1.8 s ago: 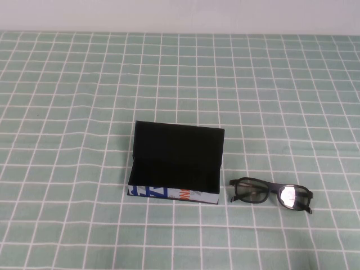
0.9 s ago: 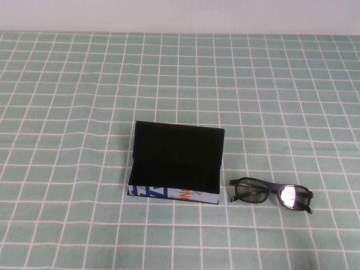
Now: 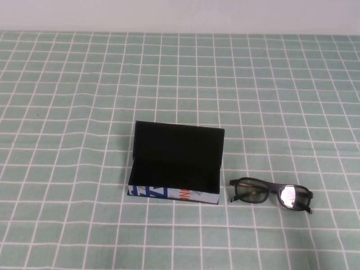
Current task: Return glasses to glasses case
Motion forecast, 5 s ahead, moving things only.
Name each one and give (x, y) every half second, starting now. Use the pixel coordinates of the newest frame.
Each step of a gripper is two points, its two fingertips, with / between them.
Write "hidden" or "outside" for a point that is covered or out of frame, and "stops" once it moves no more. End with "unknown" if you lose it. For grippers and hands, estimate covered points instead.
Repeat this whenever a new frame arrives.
robot's right gripper: outside outside outside outside outside outside outside (324, 74)/(324, 74) (308, 170)/(309, 168) (275, 199)/(281, 180) (274, 211)/(277, 192)

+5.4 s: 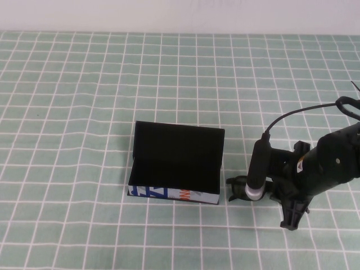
black-framed glasses: (268, 194) (268, 184) (268, 186) (268, 186) (277, 180) (286, 174) (246, 152) (200, 153) (183, 169) (181, 174) (180, 178)
robot's right gripper: (275, 202)/(275, 198) (279, 199)/(279, 199) (275, 174)/(275, 172) (268, 189)/(274, 171) (267, 202)/(273, 186) (272, 196)/(273, 192) (233, 157)/(234, 153) (182, 181)/(182, 177) (175, 184)/(175, 181) (175, 188)/(175, 183) (174, 184)/(176, 171)

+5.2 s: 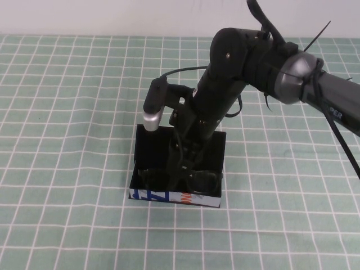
black-framed glasses: (179, 179) (179, 179) (179, 179) (178, 178) (176, 179) (176, 179) (176, 179) (175, 183) stops
robot's right gripper: (169, 169)/(171, 157) (160, 169)/(162, 160) (155, 161)/(155, 161) (160, 186)/(160, 186) (156, 180)/(156, 180) (156, 132)/(156, 132) (201, 113)/(201, 113) (196, 137)/(196, 137) (173, 121)/(173, 121) (171, 120)/(171, 120) (159, 113)/(159, 113)

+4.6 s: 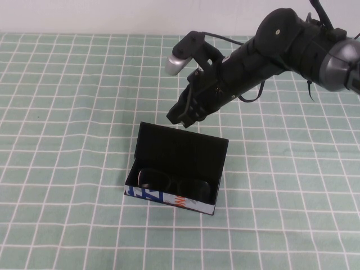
black glasses case with printed side: (177, 169) (177, 169) (177, 169) (177, 169) (177, 169) (178, 170) (180, 169) (180, 169) (175, 181) stops
robot's left gripper: outside outside outside (109, 150)/(109, 150) (155, 186)/(155, 186) (156, 203)/(156, 203) (158, 193)/(158, 193) (159, 194)/(159, 194) (159, 193)/(159, 193) (160, 194)/(160, 194) (171, 186)/(171, 187)
robot's right gripper: (169, 119)/(169, 119) (152, 108)/(152, 108) (165, 89)/(165, 89) (176, 87)/(176, 87) (187, 99)/(187, 99) (209, 96)/(209, 96) (198, 115)/(198, 115) (194, 131)/(194, 131) (170, 146)/(170, 146) (168, 162)/(168, 162) (169, 163)/(169, 163)

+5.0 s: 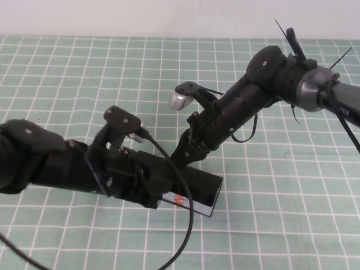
robot's left gripper: (171, 186)/(171, 187) (150, 137)/(150, 137) (129, 129)/(129, 129) (109, 115)/(109, 115) (18, 28)/(18, 28) (3, 84)/(3, 84) outside outside outside outside outside
robot's right gripper: (169, 163)/(169, 163) (163, 169)/(163, 169) (162, 184)/(162, 184) (165, 117)/(165, 117) outside outside outside outside outside stops

